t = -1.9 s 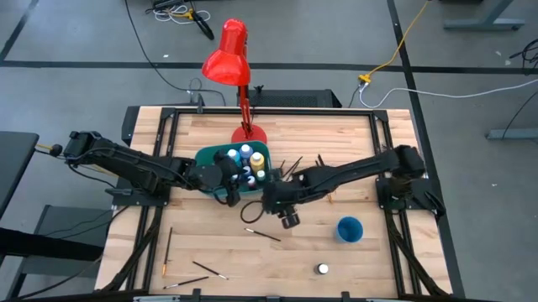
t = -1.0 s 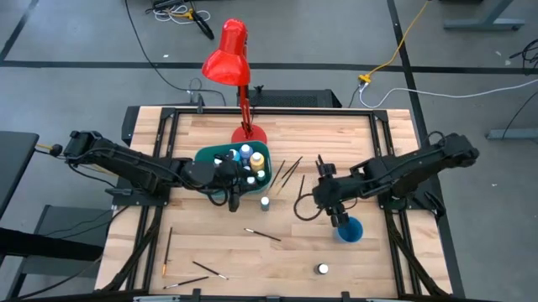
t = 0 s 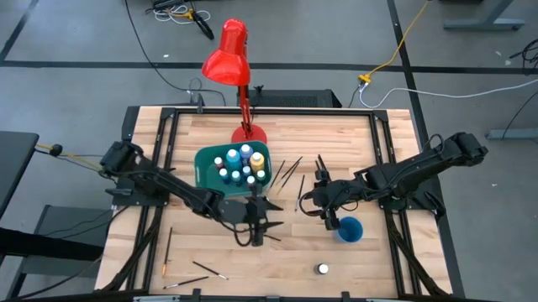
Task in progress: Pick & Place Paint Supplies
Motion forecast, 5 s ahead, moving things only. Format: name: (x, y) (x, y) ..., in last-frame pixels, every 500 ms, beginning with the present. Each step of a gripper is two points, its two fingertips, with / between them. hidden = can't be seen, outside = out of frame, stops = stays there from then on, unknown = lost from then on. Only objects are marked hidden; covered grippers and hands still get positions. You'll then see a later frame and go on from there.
green paint bottle with white cap: hidden (265, 204) (265, 204) hidden hidden hidden (251, 198) (234, 186) (229, 183) (231, 185) (236, 187)
robot's left gripper: (283, 208)/(284, 221) (270, 197)/(275, 211) (264, 194)/(270, 207) (266, 195)/(271, 207) (267, 196)/(271, 206) (272, 202)/(274, 209) (250, 188)/(254, 196) (232, 177)/(237, 183) (230, 179)/(236, 184) (230, 181)/(237, 188) (235, 186)/(241, 194)

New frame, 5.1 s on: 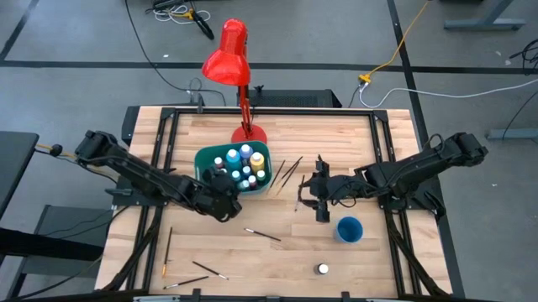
dark paint bottle with white cap: (321, 269) (321, 269) (321, 269) (321, 269) (321, 269) (321, 269) (321, 269) (321, 269) (320, 268) (310, 255) (288, 228)
robot's left gripper: (236, 182)/(242, 190) (238, 180)/(243, 187) (238, 183)/(242, 191) (240, 182)/(245, 190) (240, 183)/(245, 190) (242, 183)/(246, 191) (242, 183)/(247, 191) (243, 184)/(247, 192) (244, 185)/(248, 192) (251, 190)/(254, 198) (257, 191)/(261, 198)
robot's right gripper: (299, 201)/(299, 187) (300, 208)/(299, 195) (300, 208)/(299, 195) (315, 243)/(308, 230) (331, 279)/(319, 269) (330, 283)/(318, 273) (326, 278)/(315, 268) (325, 274)/(314, 264) (321, 272)/(314, 264) (309, 259)/(303, 252) (281, 217)/(277, 209)

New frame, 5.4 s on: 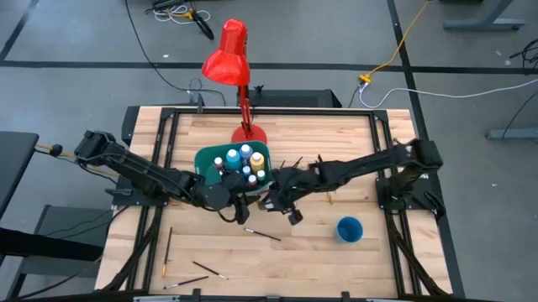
robot's left gripper: (257, 188)/(261, 196) (257, 192)/(260, 200) (257, 192)/(260, 201) (254, 193)/(257, 202) (250, 192)/(253, 200) (250, 191)/(253, 199) (250, 189)/(254, 200) (262, 195)/(266, 207) (262, 197)/(266, 208) stops
robot's right gripper: (268, 209)/(264, 201) (263, 208)/(261, 200) (263, 209)/(260, 201) (265, 212)/(260, 200) (269, 207)/(265, 195) (292, 209)/(287, 197) (315, 208)/(312, 196) (322, 212)/(319, 200) stops

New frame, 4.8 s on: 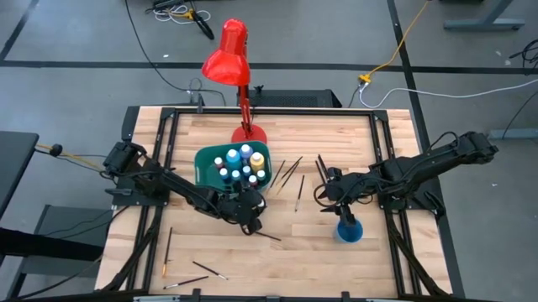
robot's left gripper: (264, 200)/(266, 206) (259, 195)/(262, 201) (228, 178)/(233, 183) (211, 173)/(217, 177) (209, 167)/(215, 171) (211, 166)/(218, 170) (212, 167)/(220, 172) (213, 162)/(221, 167) (236, 170)/(241, 176) (253, 194)/(255, 202) (267, 218)/(268, 226)
robot's right gripper: (321, 211)/(318, 199) (320, 211)/(318, 199) (319, 211)/(317, 199) (318, 211)/(315, 199) (316, 208)/(314, 196) (316, 208)/(314, 196) (316, 208)/(314, 196) (312, 195)/(314, 182) (314, 180)/(319, 170) (314, 188)/(317, 177) (313, 189)/(316, 178)

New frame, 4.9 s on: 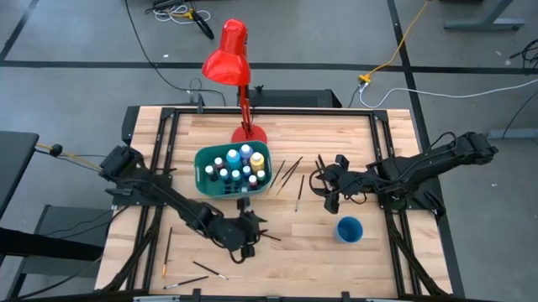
thin black paintbrush: (262, 234) (262, 234) (262, 234) (262, 234) (262, 234) (264, 234) (271, 234) (284, 226) (292, 220) stops
robot's left gripper: (267, 220)/(268, 228) (258, 222)/(259, 230) (259, 227)/(259, 235) (259, 231)/(259, 238) (257, 229)/(257, 234) (257, 233)/(257, 234) (267, 232)/(267, 233) (278, 227)/(278, 228) (290, 218)/(290, 219) (285, 216)/(285, 217) (288, 212)/(288, 215)
robot's right gripper: (313, 189)/(316, 178) (313, 189)/(316, 178) (312, 189)/(316, 178) (312, 189)/(315, 178) (312, 189)/(315, 178) (310, 189)/(313, 178) (292, 213)/(292, 201) (293, 222)/(291, 211) (293, 223)/(292, 212) (291, 219)/(291, 214) (291, 217)/(291, 216)

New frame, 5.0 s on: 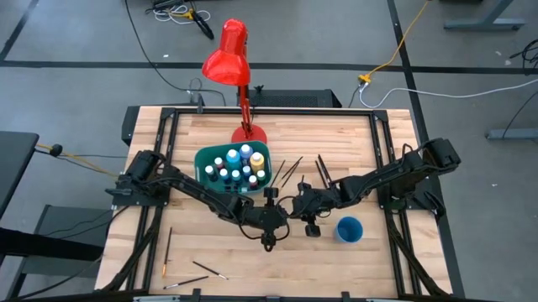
thin black paintbrush: (293, 217) (293, 211) (314, 196) (336, 208) (339, 222) (339, 234) (339, 243) stops
blue plastic cup: (349, 230) (349, 230) (349, 230) (349, 230) (347, 233) (344, 238) (342, 242) stops
robot's left gripper: (288, 212)/(288, 215) (287, 203)/(287, 208) (268, 197)/(270, 202) (265, 193)/(267, 197) (266, 190)/(268, 194) (267, 183)/(270, 187) (269, 185)/(271, 189) (266, 183)/(269, 187) (261, 197)/(262, 201) (218, 184)/(219, 189) (224, 215)/(224, 219)
robot's right gripper: (291, 217)/(291, 216) (292, 215)/(292, 214) (311, 195)/(311, 193) (332, 209)/(332, 207) (340, 215)/(340, 214) (340, 226)/(339, 223) (342, 224)/(340, 217) (340, 198)/(341, 192) (331, 199)/(331, 188) (322, 193)/(323, 182) (320, 190)/(321, 179)

